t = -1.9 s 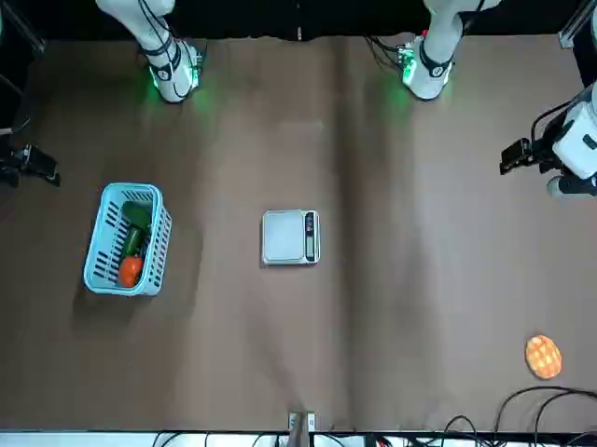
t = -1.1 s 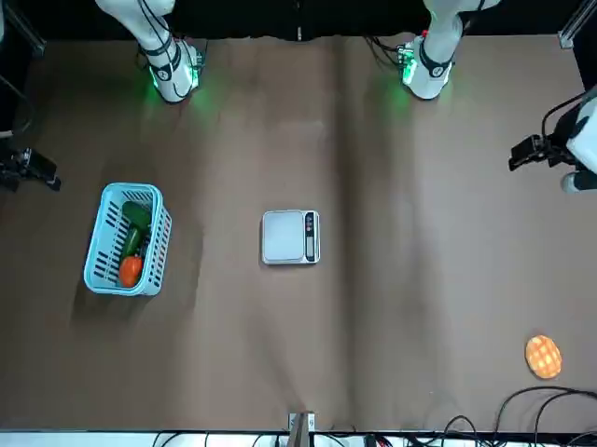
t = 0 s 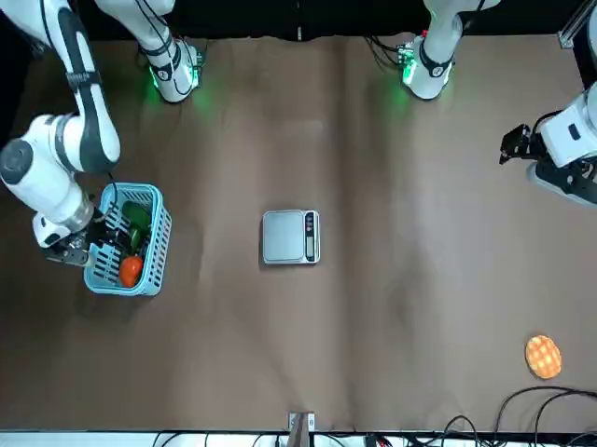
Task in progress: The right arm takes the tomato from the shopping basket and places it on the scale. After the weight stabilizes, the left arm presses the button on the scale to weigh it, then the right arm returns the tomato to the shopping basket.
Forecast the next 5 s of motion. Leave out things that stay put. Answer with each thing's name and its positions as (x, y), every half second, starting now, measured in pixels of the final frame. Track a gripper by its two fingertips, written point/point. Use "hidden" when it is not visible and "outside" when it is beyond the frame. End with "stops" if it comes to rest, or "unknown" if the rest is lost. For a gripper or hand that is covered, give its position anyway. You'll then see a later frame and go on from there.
red tomato: (131, 271) (131, 271) (131, 271) (131, 271) (131, 271) (126, 268) (119, 243) (157, 228) (211, 224) (248, 222) (271, 223)
left gripper: (133, 248)/(129, 252) (137, 261)/(127, 264) (141, 267)/(126, 270) (142, 270)/(126, 273) (141, 272)/(129, 274) (136, 268)/(126, 272) (130, 239)/(120, 246) (168, 220)/(158, 230) (222, 214)/(212, 227) (256, 212)/(248, 225) (277, 213)/(270, 226)
right gripper: (501, 158)/(500, 164) (501, 157)/(499, 161) (492, 159)/(490, 162) (482, 166)/(481, 169) (476, 168)/(475, 170) (475, 168)/(474, 171) (474, 169)/(473, 171) (468, 167)/(467, 170) (462, 166)/(462, 169) stops

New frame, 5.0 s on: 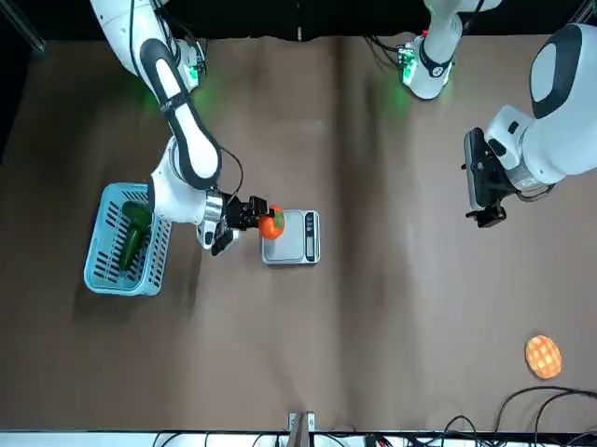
red tomato: (271, 223) (275, 230) (276, 234) (275, 235) (272, 235) (270, 235) stops
left gripper: (277, 213)/(270, 226) (279, 220)/(272, 233) (280, 224)/(272, 237) (279, 224)/(271, 238) (277, 224)/(268, 240) (276, 224)/(266, 241) (274, 226)/(263, 244) (272, 229)/(258, 248) (256, 236)/(240, 255) (205, 250)/(183, 272) (151, 256)/(122, 282)
right gripper: (462, 166)/(461, 169) (455, 166)/(454, 169) (453, 167)/(453, 170) (451, 169)/(450, 172) (448, 172)/(448, 174) (444, 174)/(444, 177) (422, 178)/(422, 181) (373, 187)/(373, 189) (334, 196)/(334, 199) (319, 208)/(319, 210) (308, 217)/(308, 219)

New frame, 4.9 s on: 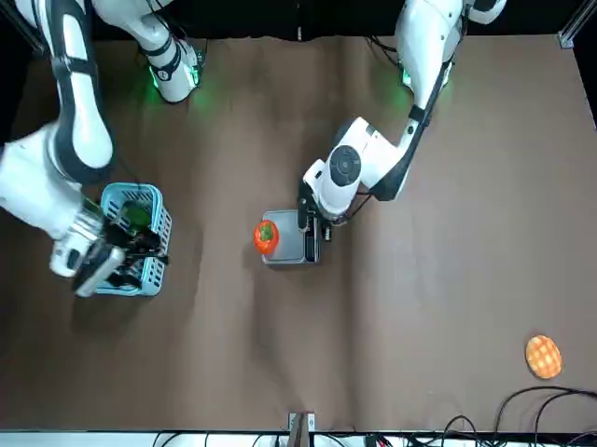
left gripper: (168, 260)/(142, 285) (107, 244)/(74, 271) (106, 206)/(95, 206) (103, 192)/(99, 197) (91, 187)/(88, 193) (87, 183)/(85, 189) stops
right gripper: (308, 216)/(309, 219) (307, 218)/(308, 221) (307, 218)/(308, 221) (307, 218)/(308, 221) (307, 218)/(308, 221) (307, 218)/(308, 221) (305, 218)/(306, 221) (323, 222)/(324, 225) (354, 228)/(355, 231) (404, 232)/(405, 235) (453, 216)/(454, 219)

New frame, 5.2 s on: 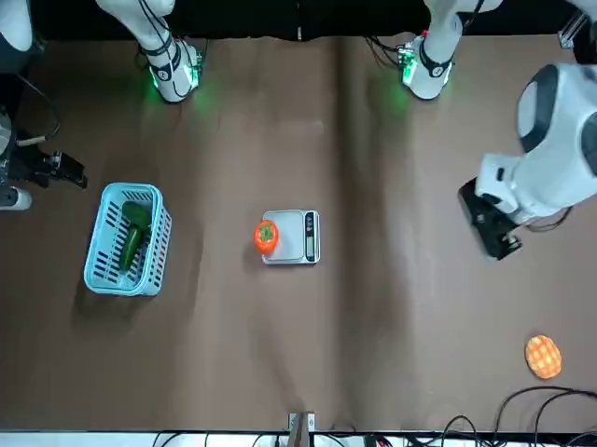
left gripper: (87, 182)/(85, 187) (87, 182)/(85, 187) (87, 182)/(85, 187) (87, 182)/(85, 187) (181, 189)/(174, 198) (245, 218)/(232, 231) (250, 226)/(242, 240) (256, 231)/(249, 245) (261, 230)/(256, 245) stops
right gripper: (465, 203)/(466, 206) (481, 185)/(480, 188) (492, 177)/(492, 183) (498, 163)/(499, 169) (516, 144)/(517, 152) (518, 136)/(520, 144) (500, 134)/(502, 142) (492, 133)/(494, 142) stops

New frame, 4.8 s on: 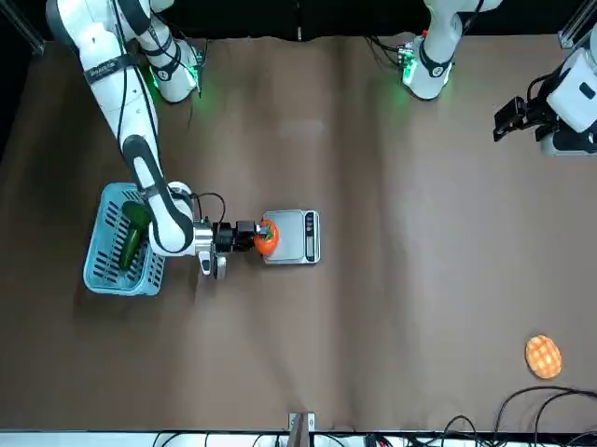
red tomato: (266, 237) (256, 242) (246, 248) (206, 252) (141, 249) (117, 247) (125, 251) (131, 253) (132, 253) (131, 259) (131, 269)
left gripper: (268, 230)/(261, 243) (258, 235)/(251, 248) (248, 240)/(241, 252) (212, 246)/(203, 254) (150, 244)/(140, 251) (127, 242)/(117, 249) (134, 248)/(125, 253) (140, 250)/(131, 255) (141, 250)/(131, 255) (139, 250)/(129, 256) (132, 250)/(124, 259)

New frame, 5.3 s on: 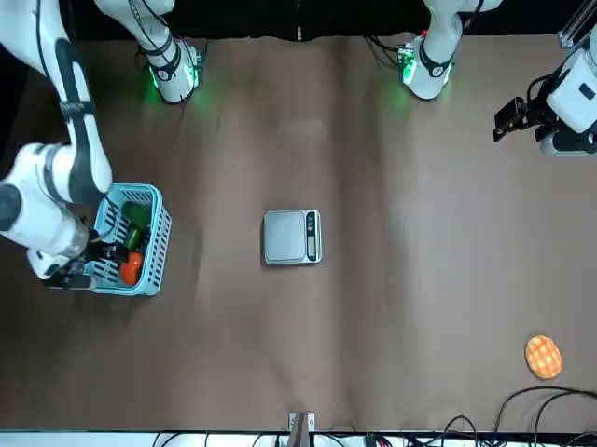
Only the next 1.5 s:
left gripper: (128, 254)/(120, 262) (103, 230)/(98, 237) (79, 206)/(76, 212) (60, 186)/(58, 193)
right gripper: (493, 133)/(495, 142) (498, 134)/(500, 142) (503, 135)/(505, 143) (506, 136)/(509, 143)

